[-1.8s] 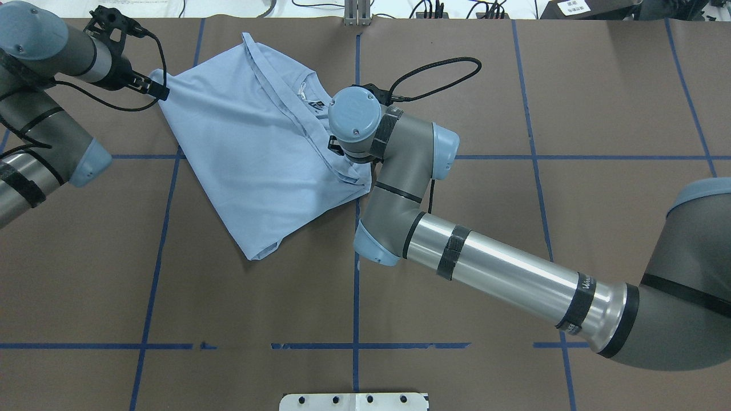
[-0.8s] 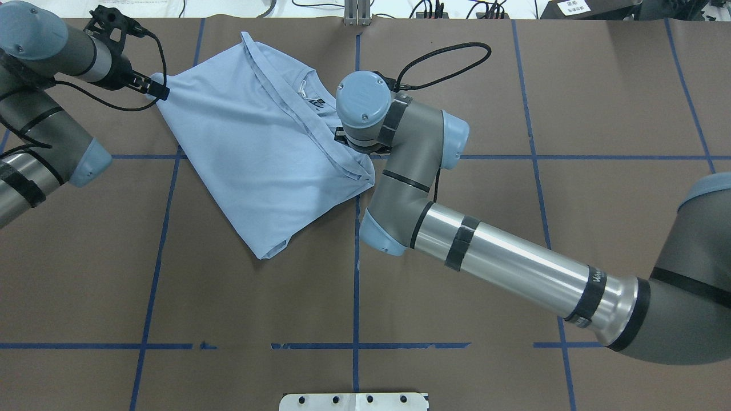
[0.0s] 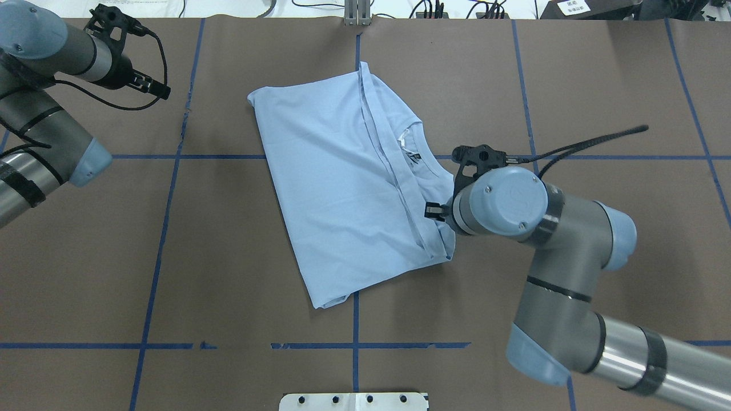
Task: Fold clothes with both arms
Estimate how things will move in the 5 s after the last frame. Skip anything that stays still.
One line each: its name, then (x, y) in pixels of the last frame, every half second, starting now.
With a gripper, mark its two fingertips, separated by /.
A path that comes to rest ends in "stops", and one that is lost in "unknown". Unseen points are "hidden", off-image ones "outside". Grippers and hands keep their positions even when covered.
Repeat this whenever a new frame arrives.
light blue shirt: (349, 183) (361, 200) (373, 218) (378, 226) (378, 226) (378, 226) (378, 226) (378, 226) (381, 228) (387, 232) (392, 239)
robot's left gripper: (133, 78)/(168, 94) (132, 79)/(168, 95) (132, 79)/(168, 95) (133, 81)/(169, 96) (133, 95)/(169, 106) stops
robot's right gripper: (448, 217)/(449, 217) (455, 286)/(456, 286) (454, 306)/(456, 306) (429, 311)/(462, 310) (420, 330)/(460, 324) (424, 337)/(451, 331) (431, 334)/(442, 332) (433, 327)/(434, 326) (463, 326)/(465, 326) (473, 351)/(478, 351) (444, 333)/(479, 330)

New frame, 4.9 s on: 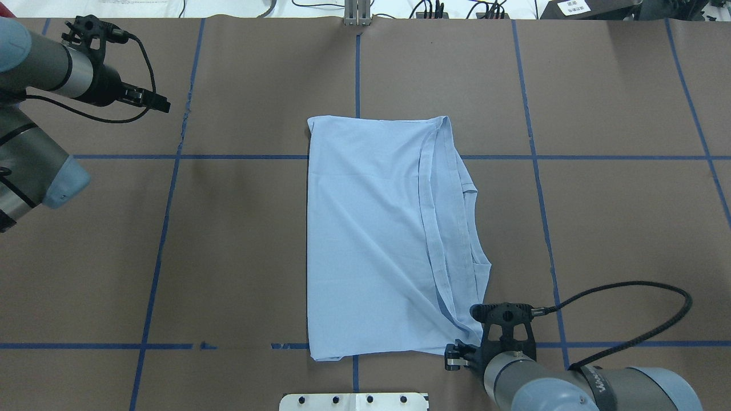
robot's left gripper: (133, 98)/(169, 108) (134, 99)/(170, 109) (134, 100)/(170, 110) (134, 100)/(170, 110) (134, 100)/(170, 110) (134, 100)/(170, 110) (134, 100)/(170, 110) (135, 99)/(171, 109) (149, 147)/(186, 151) (207, 257)/(245, 251) (270, 329)/(304, 316)
robot's right gripper: (452, 339)/(480, 337) (426, 303)/(468, 292) (437, 295)/(455, 289) (437, 301)/(453, 295) (445, 300)/(448, 299) (461, 300)/(461, 300) (492, 309)/(492, 309) (455, 300)/(485, 295) (429, 280)/(474, 282) (443, 274)/(483, 282) (447, 270)/(487, 279)

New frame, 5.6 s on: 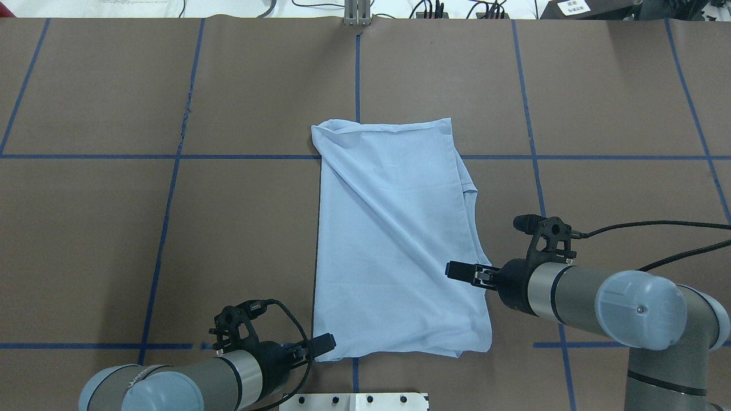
robot's left gripper: (299, 352)/(333, 339) (307, 354)/(338, 343) (309, 351)/(338, 341) (311, 352)/(340, 342) (315, 352)/(344, 342) (323, 349)/(342, 342) (334, 344)/(334, 343) stops
robot's right gripper: (448, 269)/(488, 278) (448, 269)/(488, 278) (448, 269)/(488, 278) (449, 269)/(489, 278) (449, 269)/(489, 278) (450, 269)/(489, 278) (451, 278)/(489, 298) (436, 327)/(470, 355) (433, 324)/(466, 353) (437, 307)/(469, 336) (436, 311)/(469, 341)

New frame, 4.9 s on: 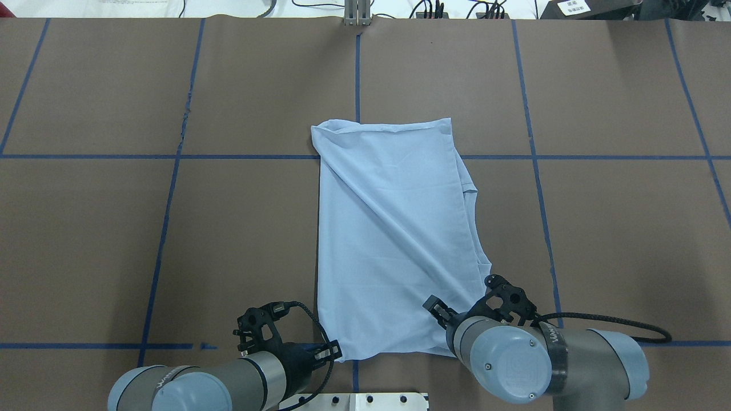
light blue shirt: (397, 241) (397, 241) (397, 241) (397, 241) (396, 242) (384, 253) (373, 262) (372, 245) (371, 231) (368, 225) (368, 224)
robot's left gripper: (337, 347)/(338, 347) (337, 347)/(338, 347) (338, 347)/(338, 347) (338, 347)/(339, 346) (340, 346)/(340, 346) (332, 354)/(333, 353) (307, 342)/(308, 341) (306, 268)/(307, 268) (306, 214)/(307, 214) (309, 196)/(311, 196) (310, 181)/(312, 181)
robot's right gripper: (436, 310)/(469, 340) (437, 313)/(470, 342) (439, 315)/(466, 340) (441, 319)/(453, 330) (446, 318)/(447, 319) (446, 306)/(447, 307) (439, 301)/(440, 302) (424, 259)/(425, 260) (415, 206)/(416, 207) (413, 191)/(414, 191) (414, 191)/(415, 192)

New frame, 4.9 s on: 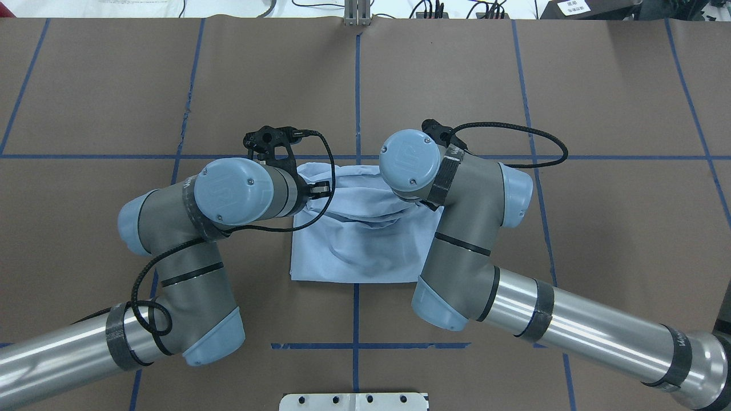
light blue shirt: (368, 225) (371, 217) (373, 210) stops
robot's left gripper: (310, 185)/(311, 184) (307, 166)/(308, 166) (307, 162)/(308, 162) (275, 154)/(308, 153) (263, 153)/(303, 153) (263, 153)/(304, 152) (264, 152)/(304, 151) (263, 152)/(304, 152) (271, 171)/(311, 169) (291, 188)/(330, 185) (290, 180)/(329, 177)
robot's right gripper: (414, 191)/(415, 192) (411, 187)/(412, 187) (417, 173)/(419, 175) (396, 162)/(429, 175) (375, 198)/(416, 205) (378, 203)/(419, 204) (397, 180)/(436, 179) (424, 119)/(464, 115) (429, 87)/(470, 86) stops

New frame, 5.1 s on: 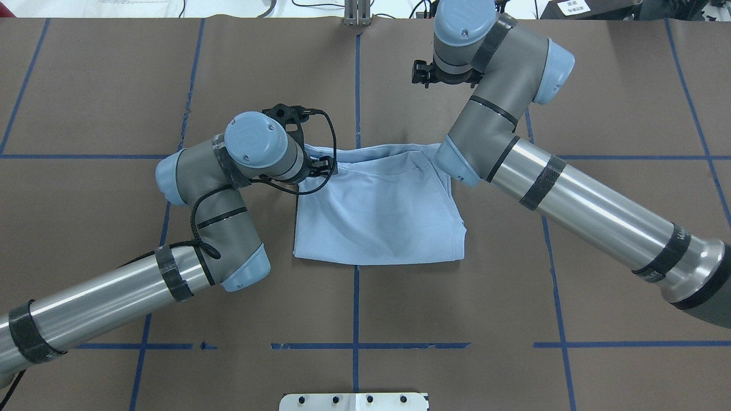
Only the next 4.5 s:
light blue shirt: (376, 205) (376, 204) (376, 204) (376, 204) (376, 204) (376, 204) (378, 202) (384, 195) (390, 189) (391, 188)
robot's left gripper: (288, 177)/(326, 173) (266, 144)/(304, 140) (248, 111)/(286, 108) (240, 97)/(279, 94) (235, 98)/(274, 95) (233, 100)/(271, 97) (234, 101)/(273, 99) (235, 102)/(274, 99) (233, 104)/(272, 101) (230, 106)/(269, 104)
robot's right gripper: (429, 85)/(470, 85) (429, 85)/(470, 85) (423, 90)/(464, 91) (397, 120)/(437, 124) (390, 148)/(423, 151) (399, 160)/(425, 163) (416, 159)/(417, 159) (430, 139)/(430, 139) (433, 131)/(439, 132) (435, 104)/(470, 104)

